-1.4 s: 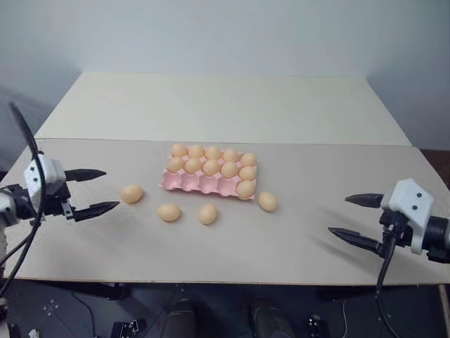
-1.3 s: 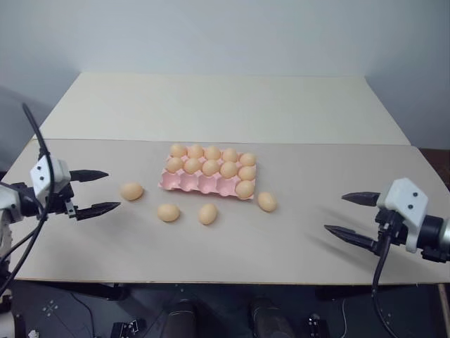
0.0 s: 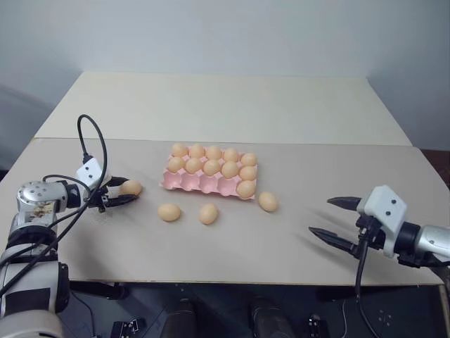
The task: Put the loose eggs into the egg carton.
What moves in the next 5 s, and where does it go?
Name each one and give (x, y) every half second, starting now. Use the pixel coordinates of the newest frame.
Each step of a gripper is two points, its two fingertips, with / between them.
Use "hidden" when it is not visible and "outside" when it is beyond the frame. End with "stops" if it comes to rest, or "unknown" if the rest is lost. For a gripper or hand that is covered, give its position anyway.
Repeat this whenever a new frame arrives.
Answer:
brown egg: (130, 189) (132, 182) (146, 173) (167, 177) (172, 178) stops
brown egg: (168, 212) (168, 212) (168, 212) (168, 212) (169, 212) (171, 211) (169, 212) (170, 212) (170, 211) (170, 175) (183, 174)
left gripper: (131, 180)/(139, 196) (130, 175)/(140, 189) (141, 160)/(153, 177) (159, 156)/(169, 179) (155, 162)/(161, 190) (148, 180)/(149, 211) (159, 185)/(158, 217) (176, 194)/(173, 222) (176, 204)/(176, 214) (173, 166)/(176, 180) (180, 155)/(185, 177)
right gripper: (327, 201)/(308, 227) (329, 200)/(310, 226) (331, 200)/(311, 226) (332, 201)/(311, 227) (325, 199)/(308, 229) (313, 201)/(302, 240) (314, 201)/(303, 239) (313, 201)/(301, 238) (316, 201)/(302, 235) (316, 198)/(300, 230) (316, 198)/(300, 230)

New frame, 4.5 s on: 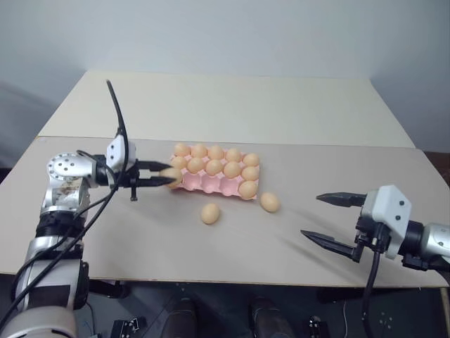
brown egg: (170, 175) (183, 174) (190, 181) stops
brown egg: (210, 213) (209, 214) (209, 214) (210, 213) (210, 213) (210, 213) (208, 208) (206, 198) (204, 189) (204, 175) (207, 182)
left gripper: (173, 166)/(176, 180) (180, 155)/(185, 177) (165, 161)/(166, 193) (143, 175)/(137, 212) (164, 182)/(159, 219) (193, 190)/(193, 224) (204, 190)/(207, 219) (204, 184)/(208, 209) (204, 179)/(210, 199) (205, 165)/(211, 183) (202, 156)/(208, 186)
right gripper: (316, 198)/(300, 230) (316, 198)/(300, 230) (318, 200)/(302, 232) (319, 201)/(306, 234) (319, 203)/(307, 237) (320, 204)/(306, 237) (320, 203)/(305, 236) (321, 204)/(306, 236) (322, 204)/(306, 236) (321, 206)/(304, 236) (321, 208)/(305, 239)

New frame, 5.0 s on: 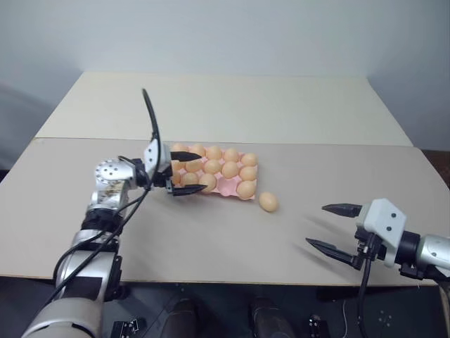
brown egg: (269, 202) (269, 202) (267, 201) (268, 201) (261, 197) (244, 187) (226, 176) (223, 184) stops
left gripper: (202, 156)/(208, 186) (143, 163)/(143, 201) (154, 169)/(151, 209) (158, 174)/(156, 213) (158, 176)/(157, 215) (155, 178)/(156, 216) (151, 180)/(154, 218) (148, 181)/(152, 218) (136, 180)/(141, 217) (125, 178)/(132, 215) (121, 177)/(129, 215)
right gripper: (321, 208)/(305, 239) (326, 199)/(311, 230) (314, 190)/(299, 219) (284, 188)/(269, 212) (264, 184)/(250, 204) (246, 176)/(234, 192) (228, 167)/(218, 181) (234, 162)/(220, 190) (281, 174)/(269, 204) (319, 188)/(309, 221) (329, 191)/(318, 223)

